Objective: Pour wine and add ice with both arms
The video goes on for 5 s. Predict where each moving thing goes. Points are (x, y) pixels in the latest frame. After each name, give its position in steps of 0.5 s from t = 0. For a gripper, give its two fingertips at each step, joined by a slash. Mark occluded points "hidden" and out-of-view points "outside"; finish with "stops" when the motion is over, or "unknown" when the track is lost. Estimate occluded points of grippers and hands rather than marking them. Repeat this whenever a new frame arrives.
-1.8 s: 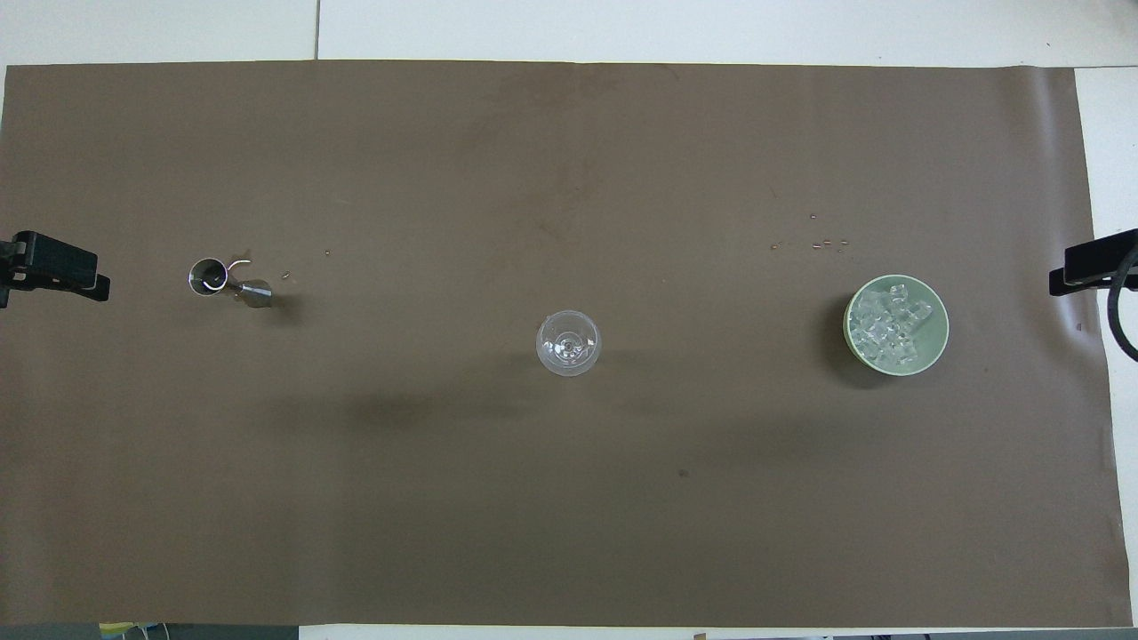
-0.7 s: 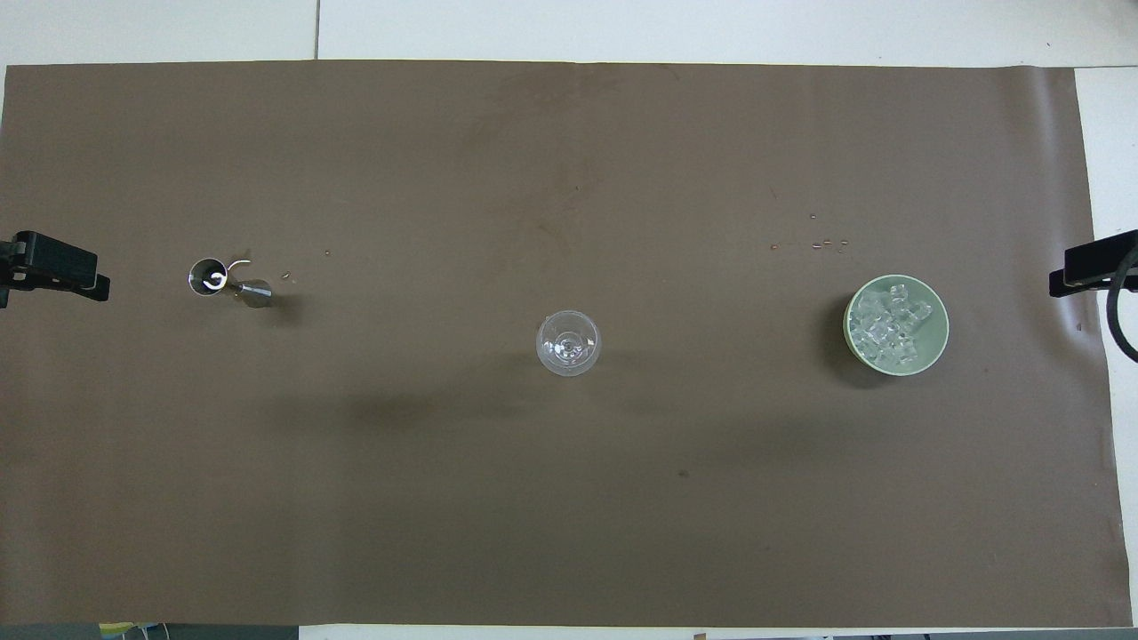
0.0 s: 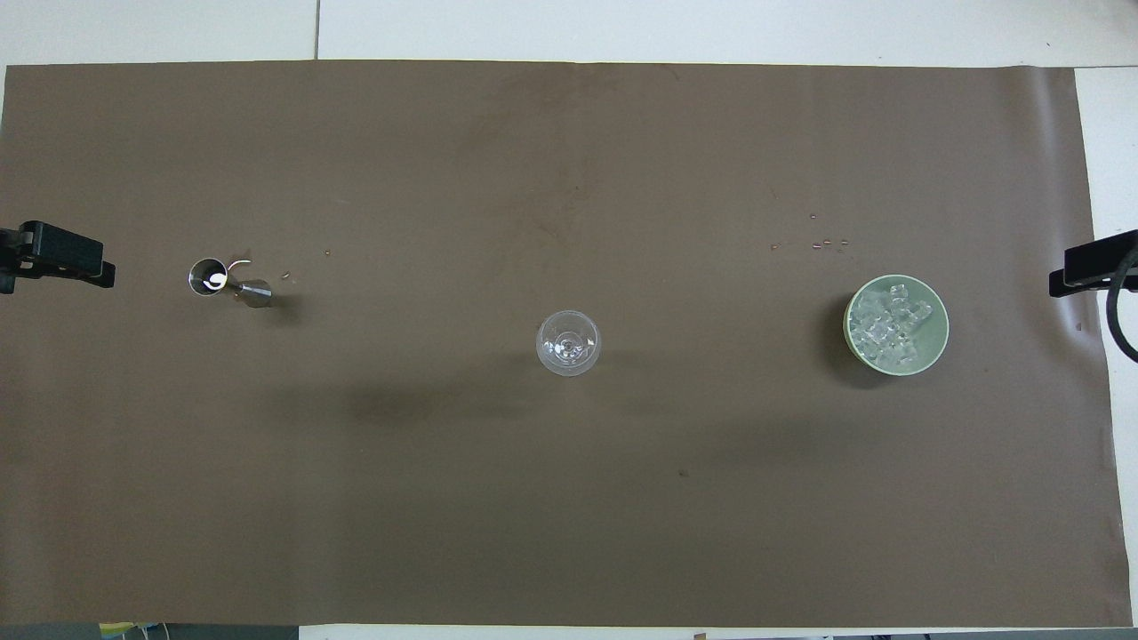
robot's left gripper: (103, 276)/(9, 283) (100, 289)/(7, 297) (92, 255)/(12, 294) (97, 216)/(48, 281) (134, 189)/(108, 256) (124, 210)/(113, 278) (117, 185)/(119, 252) (177, 246)/(178, 306) (207, 257)/(221, 317) (209, 261)/(238, 315) (220, 258)/(254, 309)

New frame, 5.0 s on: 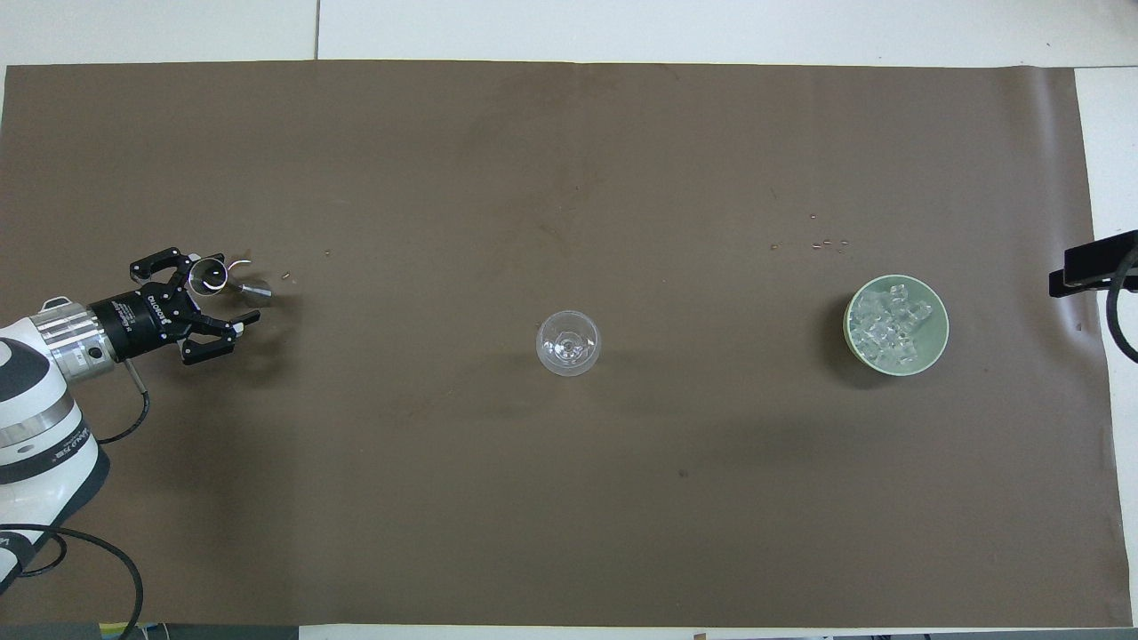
steel jigger: (231, 284) (228, 281) (219, 264) (192, 263) (180, 261) (242, 278) (357, 306) (436, 329) (481, 331) (517, 331) (532, 344)
robot's left gripper: (220, 258)/(254, 309) (234, 268)/(246, 285) (223, 262)/(232, 274) (201, 256)/(210, 270) (182, 248)/(192, 264) (253, 264)/(261, 283) (379, 306)/(384, 326) (443, 323)/(449, 342) (493, 331)/(497, 349) (509, 312)/(513, 330) (519, 332)/(520, 350)

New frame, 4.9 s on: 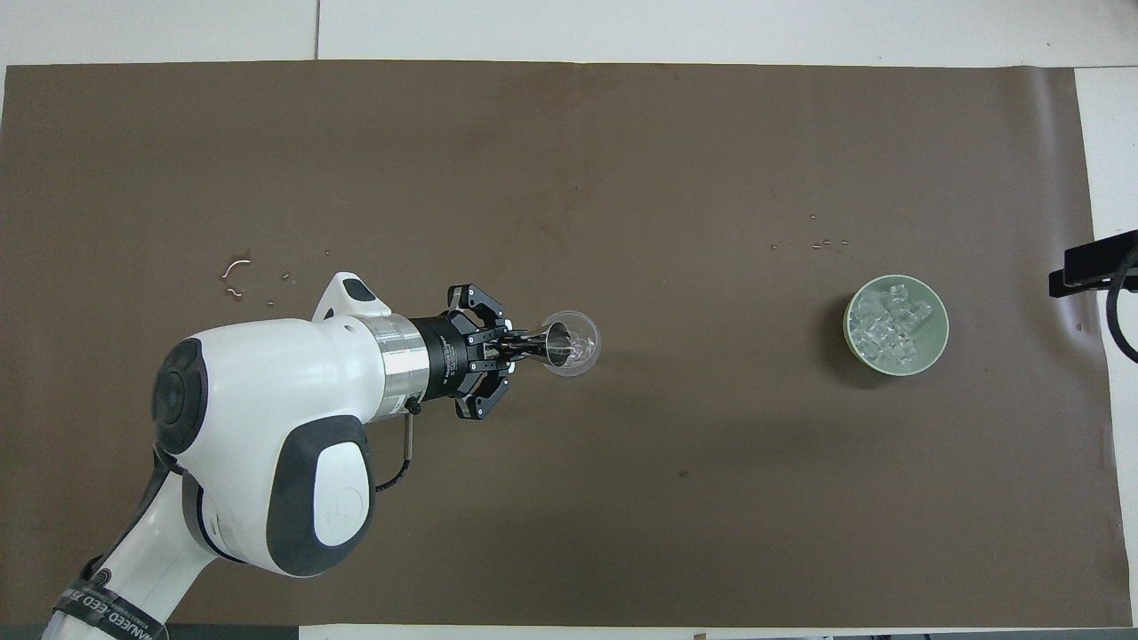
steel jigger: (532, 343) (532, 346) (532, 348) (533, 348) (537, 340) (522, 323) (435, 270) (287, 219) (251, 229) (238, 258) (226, 281)
robot's left gripper: (520, 330)/(522, 348) (512, 329)/(511, 347) (516, 331)/(513, 348) (514, 324)/(510, 342) (518, 320)/(515, 338) (505, 305)/(505, 323) (450, 265)/(452, 284) (293, 221)/(298, 238) (258, 229)/(264, 245) (253, 249)/(259, 264) (247, 271)/(253, 285)
robot's right gripper: outside/(1061, 283) outside/(1061, 283) outside/(1061, 283) outside/(1061, 283) (1127, 290)/(1030, 283) (1053, 297)/(970, 307) (959, 304)/(894, 327) (932, 299)/(891, 323) (914, 314)/(877, 335) (904, 315)/(871, 333) (901, 320)/(868, 338)

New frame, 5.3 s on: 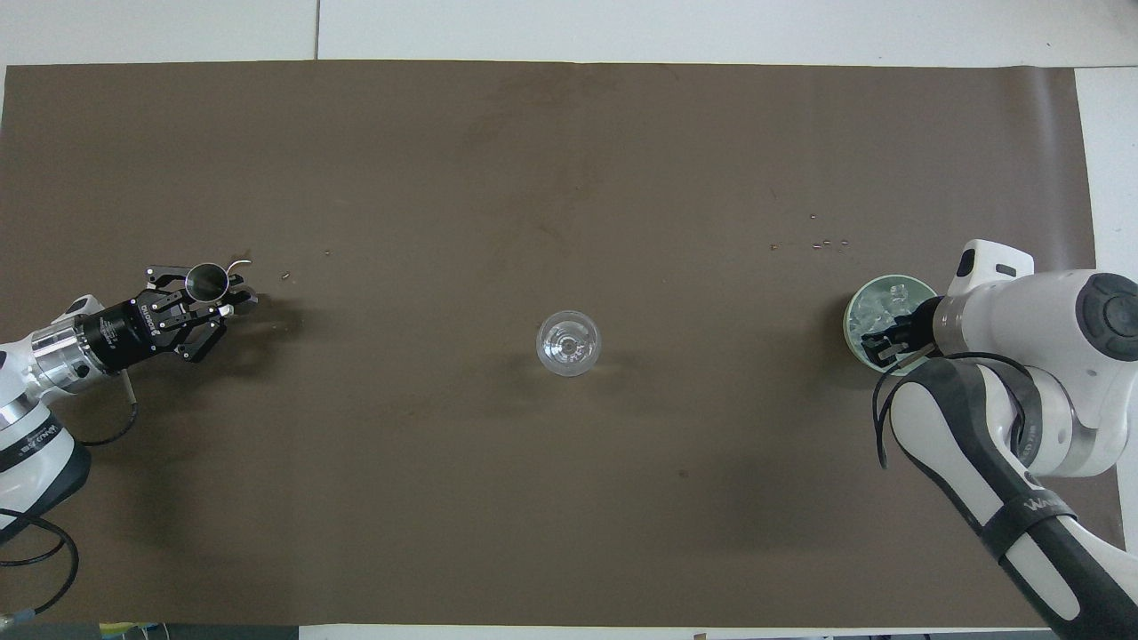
steel jigger: (219, 290) (235, 309) stops
robot's left gripper: (237, 277)/(244, 290) (252, 297)/(258, 311) (240, 295)/(253, 324) (218, 290)/(242, 351) (205, 313)/(212, 378) (164, 310)/(144, 371) (132, 244)/(82, 296) (162, 222)/(86, 256) (184, 220)/(98, 245) (142, 242)/(47, 257) (135, 287)/(38, 294)
robot's right gripper: (899, 321)/(868, 339) (898, 321)/(868, 338) (896, 326)/(868, 341) (893, 329)/(869, 342) (888, 331)/(872, 341) (888, 332)/(873, 340) (888, 328)/(873, 336) (901, 314)/(885, 323) (842, 284)/(822, 290) (703, 292)/(679, 293) (567, 317)/(543, 315)

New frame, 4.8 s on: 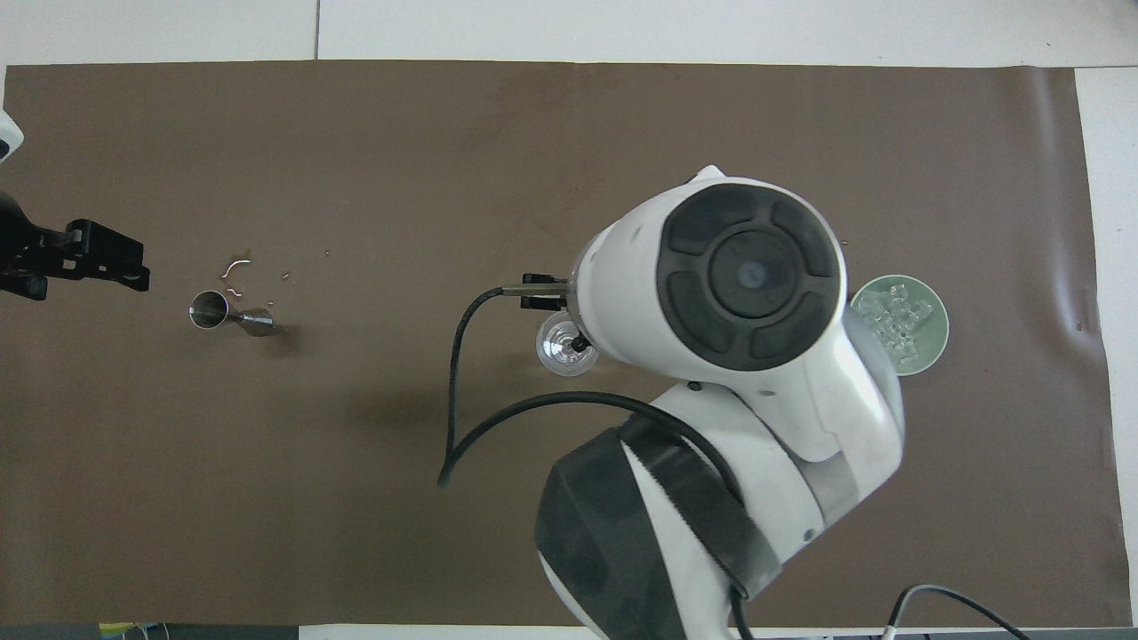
robot's right gripper: (613, 295)/(588, 293) (576, 332)/(553, 331) (591, 348)/(569, 347) (586, 348)/(564, 347) (583, 339)/(553, 337) (589, 337)/(555, 335) (764, 267)/(704, 258) (1011, 287)/(911, 272) (1105, 308)/(1006, 293) (1122, 300)/(1021, 288) (1121, 292)/(1020, 283)

